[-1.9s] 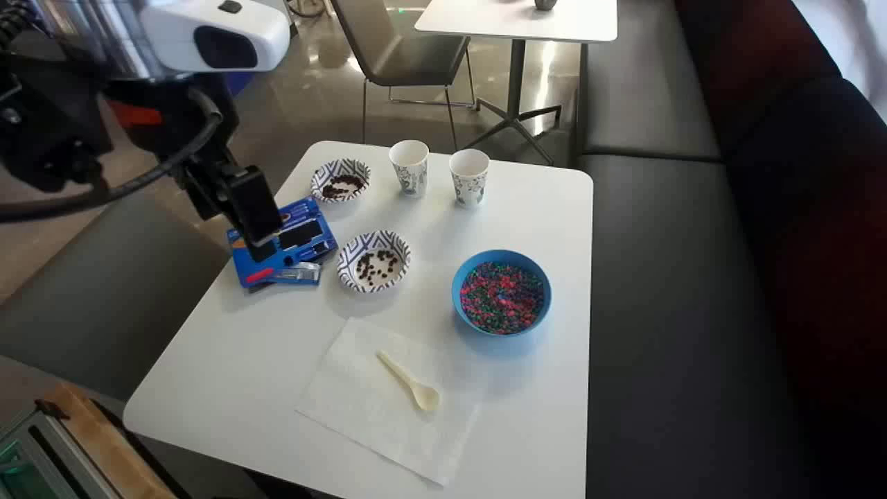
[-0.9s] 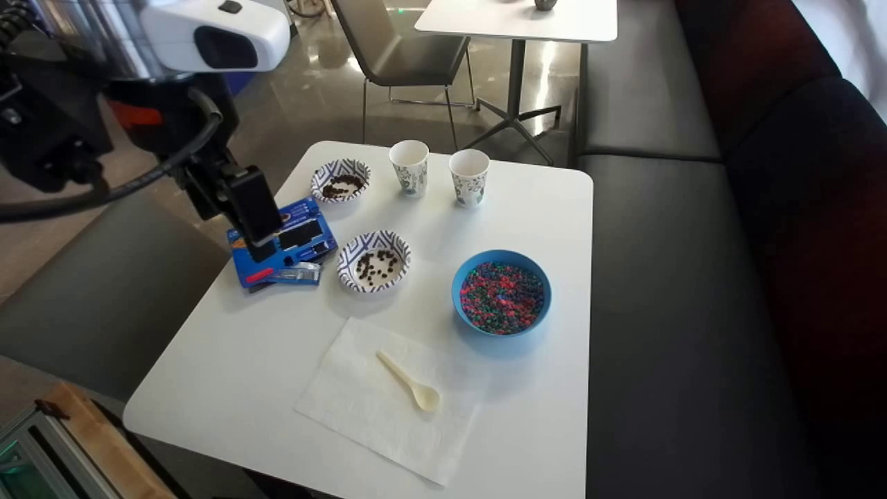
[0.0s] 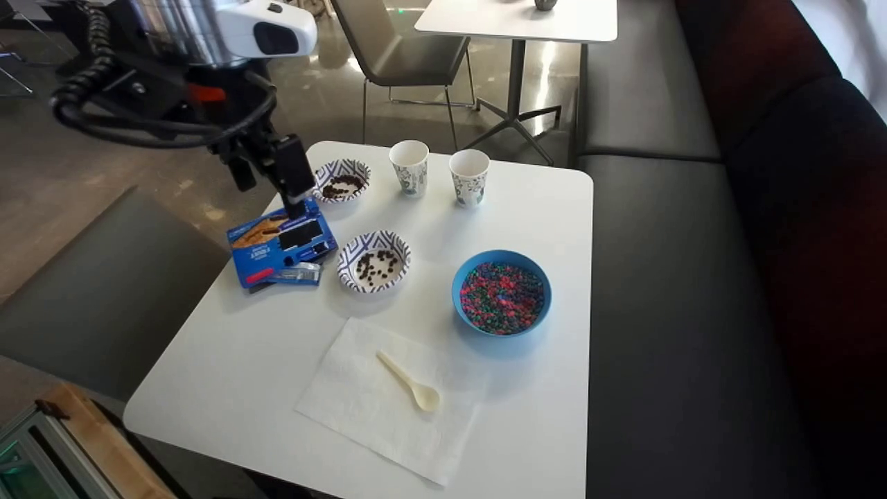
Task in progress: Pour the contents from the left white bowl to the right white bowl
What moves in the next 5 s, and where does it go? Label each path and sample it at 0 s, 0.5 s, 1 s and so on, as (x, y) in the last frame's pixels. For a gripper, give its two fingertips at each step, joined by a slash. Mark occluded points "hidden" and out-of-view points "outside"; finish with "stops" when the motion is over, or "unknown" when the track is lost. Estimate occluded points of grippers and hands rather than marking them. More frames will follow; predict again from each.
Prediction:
gripper: (302, 213)/(255, 189) (320, 179)/(285, 163) (331, 172)/(297, 171) (337, 166)/(305, 170) (337, 160)/(304, 163) (335, 156)/(303, 156) (339, 167)/(309, 165) (340, 170)/(311, 169) (342, 169)/(313, 168) stops

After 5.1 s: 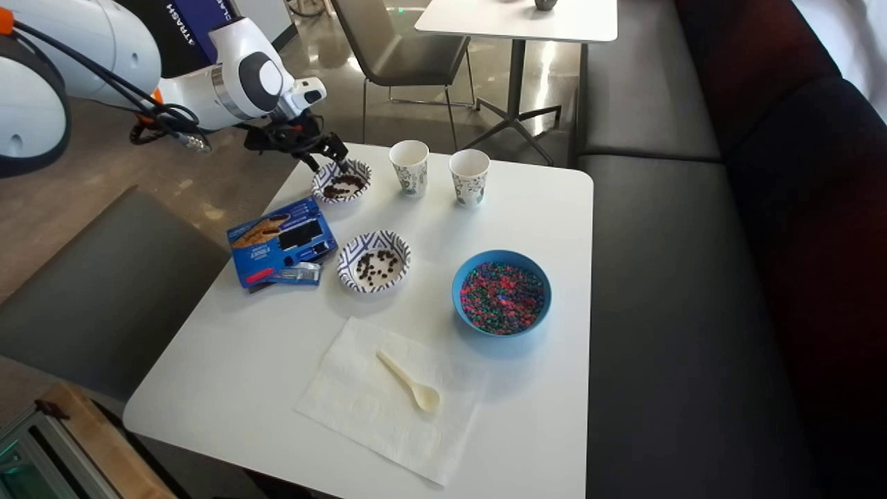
gripper: (347, 170)/(319, 169) (347, 169)/(320, 169) (347, 168)/(320, 168) (347, 170)/(320, 170) (348, 171)/(321, 171) (347, 165)/(321, 165) (339, 169)/(313, 169) (337, 176)/(314, 177) (340, 179)/(327, 180) stops

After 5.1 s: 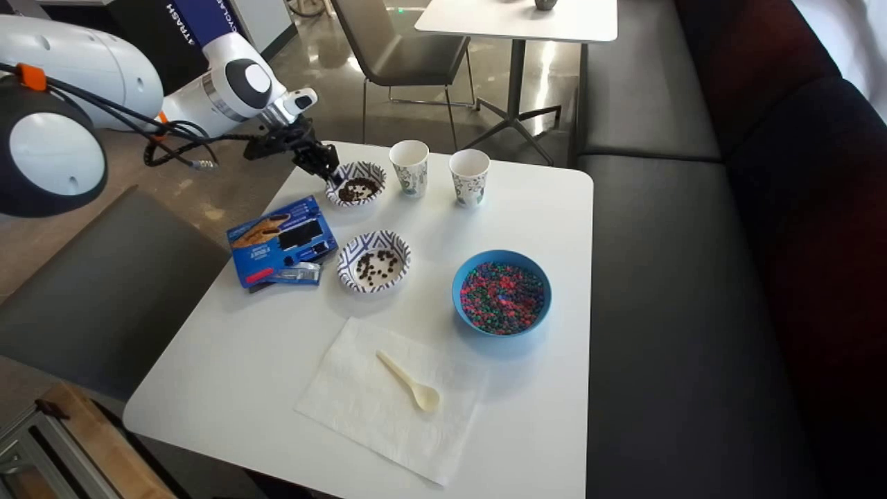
white paper bowl with blue pattern: (356, 184) (355, 179) (335, 157) (323, 156) (313, 163) (324, 188) (341, 218) (338, 229) (340, 229) (340, 229) (347, 229)
gripper: (342, 182)/(335, 183) (339, 175)/(338, 175) (319, 153)/(319, 153) (300, 145)/(299, 146) (292, 160)/(291, 160) (315, 171)/(315, 172) (323, 219)/(322, 219) stops

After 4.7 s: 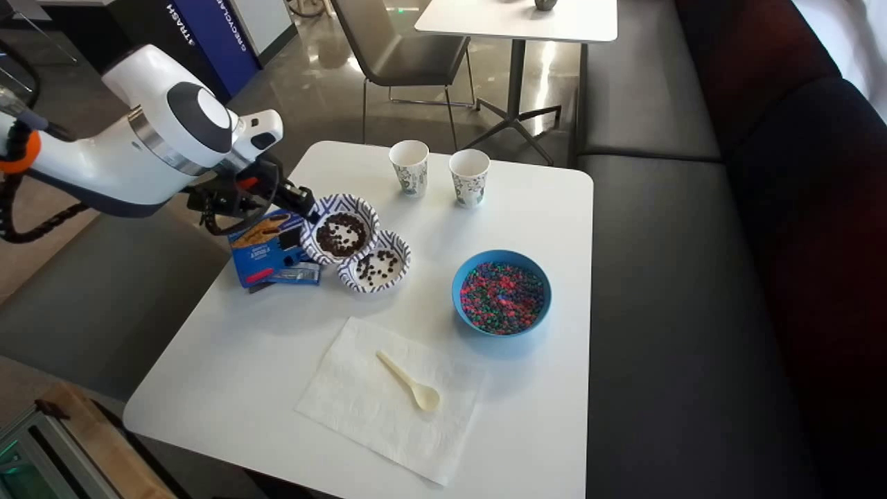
white paper bowl with blue pattern: (340, 229) (351, 229) (356, 227) (356, 226) (358, 218) (359, 210) (352, 212) (353, 216) (352, 213) (353, 205) (361, 189)
gripper: (317, 219)/(316, 219) (326, 217)/(325, 216) (330, 215)/(329, 215) (330, 215)/(329, 215) (331, 206)/(330, 205) (331, 197)/(330, 196) (325, 201)/(323, 200) (323, 204)/(322, 204) (321, 201)/(320, 200) (318, 200)/(317, 199) (329, 181)/(328, 181)

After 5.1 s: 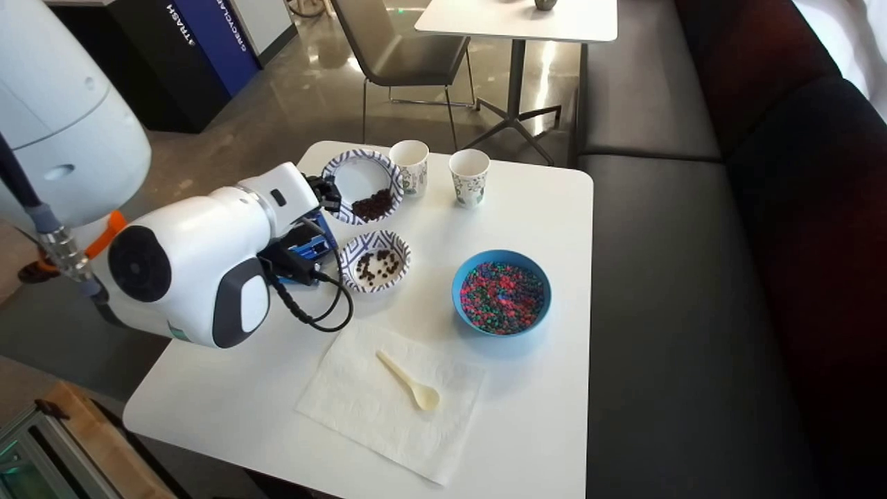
white paper bowl with blue pattern: (362, 187) (357, 187) (357, 187) (357, 187) (358, 187) (355, 199) (352, 212) (349, 221) (346, 219) (343, 216) (338, 212)
gripper: (329, 180)/(328, 180) (324, 181)/(322, 181) (321, 176)/(320, 176) (324, 173)/(322, 172) (324, 183)/(323, 182) (314, 207)/(313, 207) (311, 218)/(310, 217) (315, 220)/(314, 220) (302, 219)/(301, 219) (310, 225)/(309, 225) (300, 219)/(299, 220)

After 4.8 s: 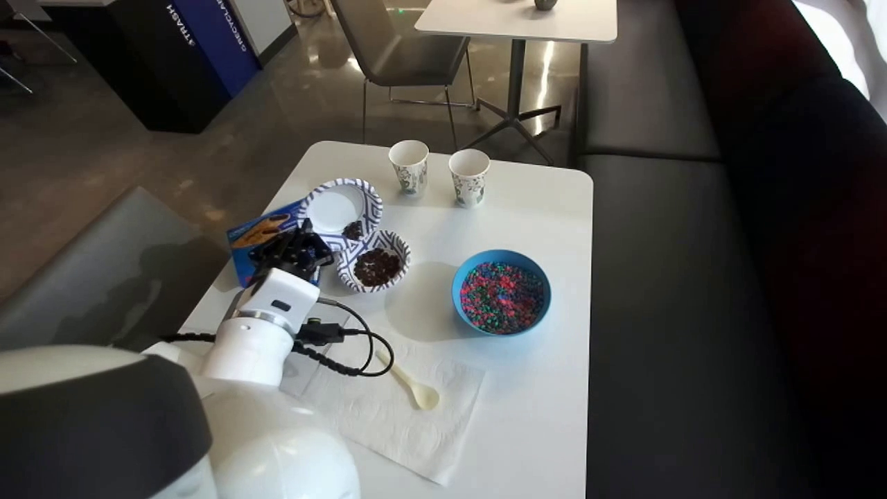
white paper bowl with blue pattern: (341, 215) (333, 208) (324, 202) (335, 211) (349, 222) (346, 221) (332, 212) (333, 209) (339, 210) (350, 205) (341, 177)
gripper: (307, 223)/(305, 223) (296, 216)/(295, 217) (290, 214)/(289, 214) (295, 215)/(294, 216) (320, 228)/(319, 227) (313, 214)/(311, 214) (297, 205)/(296, 205) (301, 208)/(300, 208) (307, 211)/(306, 212) (318, 212)/(317, 212) (306, 213)/(305, 214)

